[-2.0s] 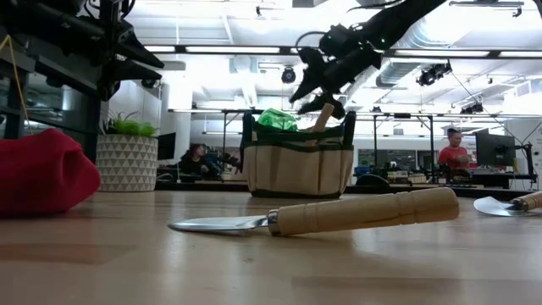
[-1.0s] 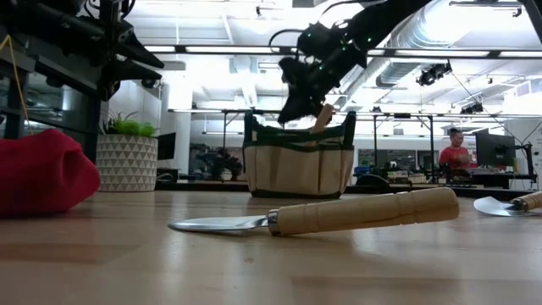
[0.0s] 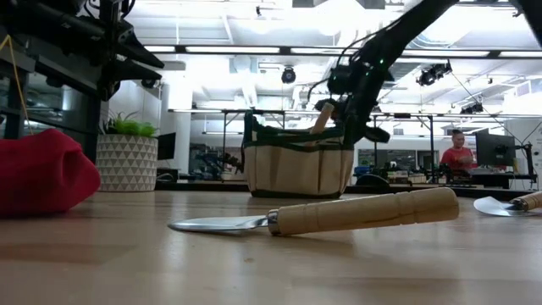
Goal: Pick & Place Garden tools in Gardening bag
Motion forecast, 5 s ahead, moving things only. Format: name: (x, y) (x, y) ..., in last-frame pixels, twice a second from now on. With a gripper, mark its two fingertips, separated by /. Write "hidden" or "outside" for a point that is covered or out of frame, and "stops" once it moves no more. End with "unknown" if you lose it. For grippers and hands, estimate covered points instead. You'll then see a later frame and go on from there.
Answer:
beige and green gardening bag: (299, 159) (299, 159) (298, 159) (292, 160) (287, 161) stops
wooden-handled garden tool: (311, 142) (310, 142) (306, 141) (287, 140) (267, 138) stops
dark green pruning shears: (347, 146) (347, 146) (345, 145) (334, 141) (323, 136) stops
robot's left gripper: (162, 76)/(163, 66) (162, 76)/(163, 66) (162, 76)/(163, 66) (161, 75)/(163, 65) (158, 66)/(158, 55) (141, 73)/(142, 62) (123, 108)/(126, 95) (57, 107)/(51, 90) (2, 112)/outside outside (46, 96)/(31, 68)
robot's right gripper: (339, 155)/(339, 155) (332, 169)/(332, 169) (342, 171)/(342, 171) (341, 162)/(341, 162) (357, 156)/(358, 156) (376, 116)/(377, 117) (397, 93)/(399, 103) (408, 89)/(408, 101) stops

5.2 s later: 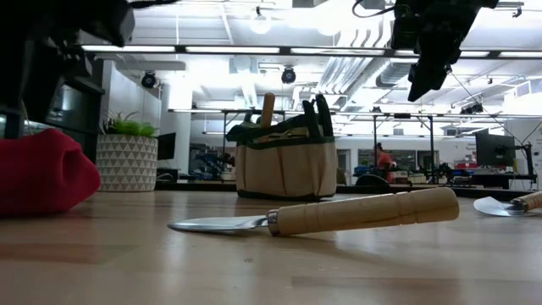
red cloth bundle: (41, 174) (39, 177) (37, 184) (155, 123) (240, 84) (274, 75) (273, 104) (274, 121) hidden hidden hidden
robot's left gripper: (38, 124)/(10, 109) (28, 168)/outside (4, 205)/outside (95, 165)/(94, 165) (256, 72)/(257, 71) (274, 70)/(274, 71) (278, 100)/(277, 101) (284, 125)/(283, 126) (296, 137)/(291, 140) (298, 127)/(285, 140) (300, 108)/(288, 120)
robot's right gripper: (412, 90)/(409, 101) (412, 90)/(409, 101) (412, 91)/(408, 101) (411, 91)/(408, 101) (408, 90)/(405, 100) (408, 90)/(405, 100) (405, 96)/(404, 104) (402, 96)/(404, 104) (401, 96)/(403, 104) (401, 96)/(403, 104) (395, 90)/(398, 100)

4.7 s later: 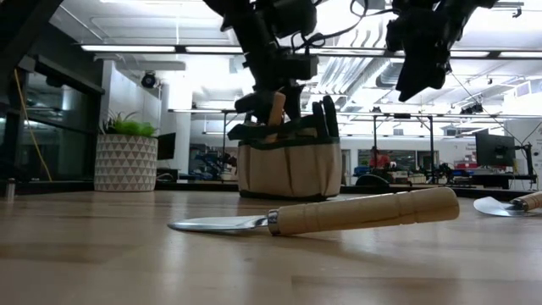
beige and green gardening bag: (288, 162) (288, 162) (288, 162) (288, 162) (288, 162) (288, 162) (288, 162) (289, 161) (284, 153) (258, 147) (227, 145)
wooden-handled garden tool: (271, 138) (271, 138) (271, 138) (271, 138) (271, 138) (271, 138) (271, 138) (272, 137) (252, 128) (214, 123) (177, 116)
dark green pruning shears: (328, 137) (328, 137) (328, 137) (328, 137) (328, 137) (328, 137) (327, 137) (331, 138) (315, 128) (270, 119) (235, 112)
robot's left gripper: (297, 125)/(284, 138) (293, 104)/(282, 111) (243, 117)/(226, 110) (264, 104)/(250, 104) (309, 92)/(306, 97) (310, 116)/(312, 121) (307, 126)/(308, 129) (316, 128)/(316, 128) (287, 125)/(287, 125) (239, 108)/(239, 108) (205, 101)/(205, 101)

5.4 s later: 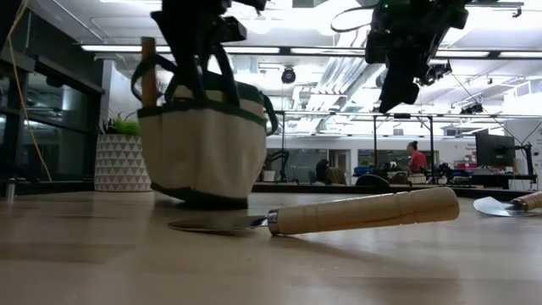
beige and green gardening bag: (205, 141) (187, 139) (175, 139) stops
wooden-handled garden tool: (151, 106) (133, 103) (117, 107) (108, 116) stops
dark green pruning shears: (217, 104) (195, 101) (184, 101) (188, 105) stops
robot's left gripper: (194, 92)/(194, 92) (164, 84)/(164, 84) (168, 84)/(161, 83) (167, 84)/(151, 80) (179, 69)/(164, 61) (186, 52)/(176, 43) (199, 47)/(202, 45) (180, 67)/(197, 66) (175, 84)/(189, 86) (161, 81)/(177, 83) (152, 61)/(169, 60)
robot's right gripper: (379, 101)/(379, 112) (378, 100)/(378, 110) (378, 100)/(378, 110) (379, 100)/(378, 110) (383, 101)/(382, 112) (383, 101)/(382, 112) (383, 101)/(382, 111) (384, 102)/(383, 112) (387, 103)/(386, 114) (389, 104)/(388, 114) (390, 107)/(390, 116)

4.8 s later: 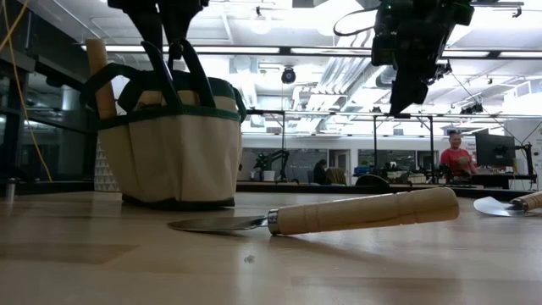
beige and green gardening bag: (171, 140) (171, 140) (171, 140) (171, 140) (180, 140) (189, 141) (193, 141) (197, 141) (207, 140) (223, 140) (233, 138)
wooden-handled garden tool: (108, 116) (108, 116) (108, 116) (108, 116) (122, 117) (133, 117) (134, 118) (136, 119) hidden hidden hidden
dark green pruning shears: (190, 105) (190, 105) (190, 105) (190, 105) (187, 105) (185, 105) (183, 105) (182, 105) (178, 106) (174, 107) (171, 107)
robot's left gripper: (160, 63)/(176, 63) (91, 69)/(112, 70) (47, 83)/(74, 82) (63, 122)/(64, 122) (118, 141)/(119, 141) (165, 143)/(166, 143) (192, 137)/(192, 137) (152, 133)/(152, 133) (170, 143)/(170, 143) (205, 149)/(205, 149) (239, 146)/(239, 146)

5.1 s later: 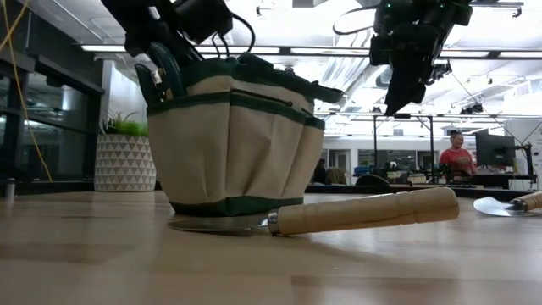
wide wooden-handled trowel: (518, 204) (518, 204) (518, 204) (518, 204) (518, 204) (518, 204) (518, 204) (518, 204) (522, 204) (528, 205) (536, 204)
robot's left gripper: (245, 141)/(245, 141) (246, 128)/(246, 128) (222, 92)/(222, 92) (196, 85)/(196, 85) (188, 86)/(188, 86) (187, 87)/(187, 87) (182, 90)/(182, 90) stops
robot's right gripper: (385, 106)/(386, 115) (393, 109)/(393, 118) (415, 113)/(418, 123) (426, 117)/(439, 124) (446, 143)/(472, 147) (473, 143)/(506, 147) (522, 167)/outside outside outside (531, 204)/outside (532, 206)/outside

